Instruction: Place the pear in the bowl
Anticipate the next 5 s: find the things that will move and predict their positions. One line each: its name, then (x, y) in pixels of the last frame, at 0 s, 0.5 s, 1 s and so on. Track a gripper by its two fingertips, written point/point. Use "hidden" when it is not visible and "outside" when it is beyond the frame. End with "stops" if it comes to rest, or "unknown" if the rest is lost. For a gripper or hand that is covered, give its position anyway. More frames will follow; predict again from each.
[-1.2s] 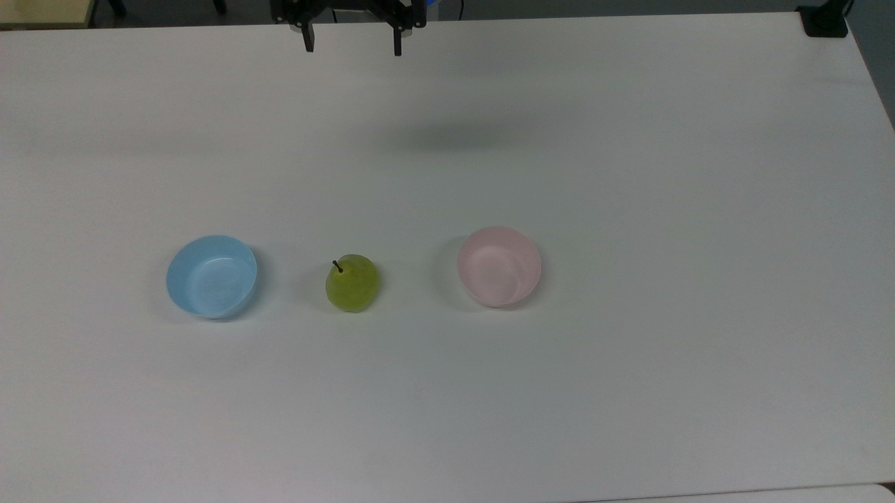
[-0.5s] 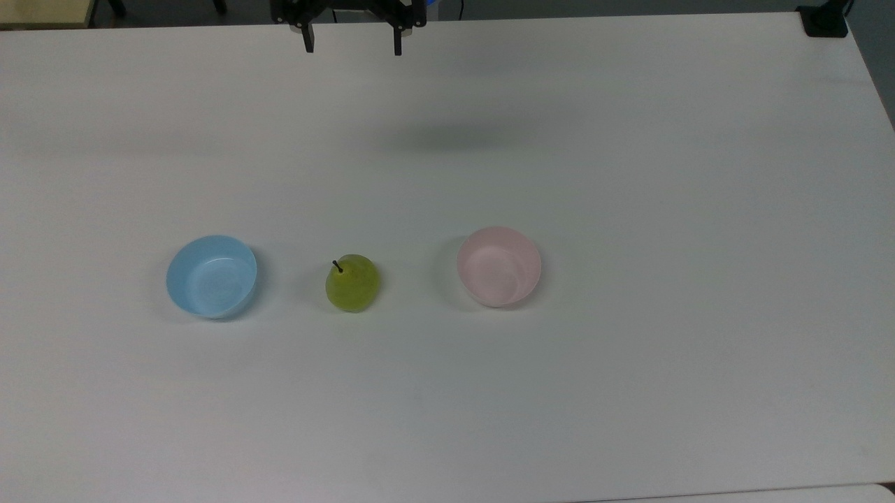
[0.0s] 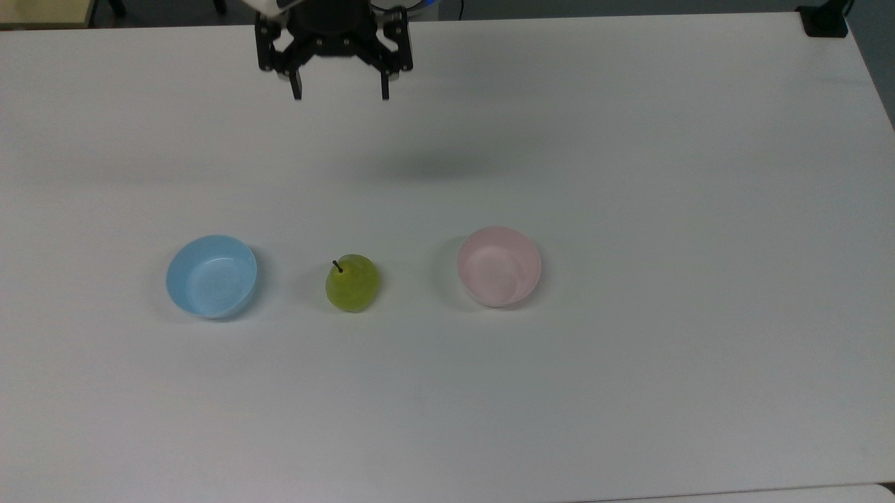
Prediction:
green pear: (352, 282) (352, 282) (352, 282) (352, 282) (352, 283) (348, 279) (342, 246) (411, 212) (488, 217) (505, 245) (499, 267)
black robot gripper: (298, 99)/(386, 99) (303, 184)/(385, 185) (313, 244)/(388, 243) (316, 274)/(387, 272) (318, 289)/(382, 288) (320, 286)/(374, 285) (311, 254)/(371, 253) (380, 218)/(441, 218) (458, 224)/(518, 224) (477, 251)/(533, 251) (472, 273)/(525, 273)

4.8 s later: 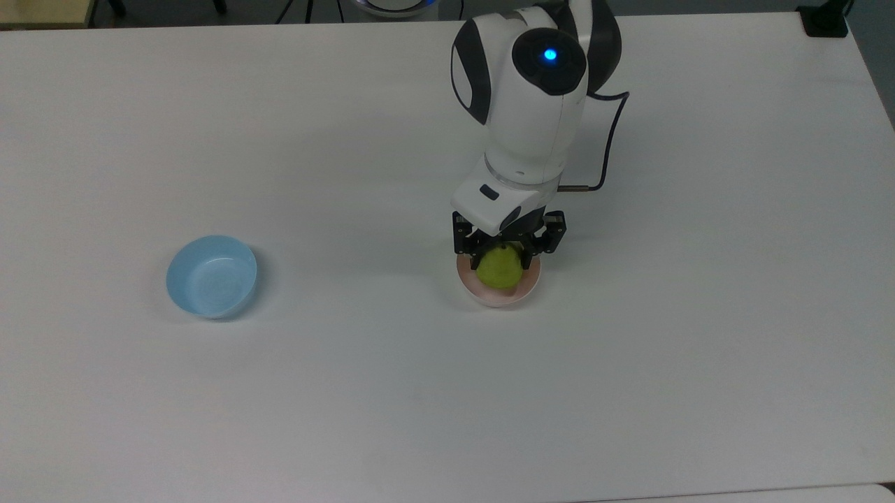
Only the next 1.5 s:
black robot gripper: (473, 268)/(526, 268) (471, 279)/(524, 278) (458, 275)/(526, 276) (403, 212)/(480, 215)

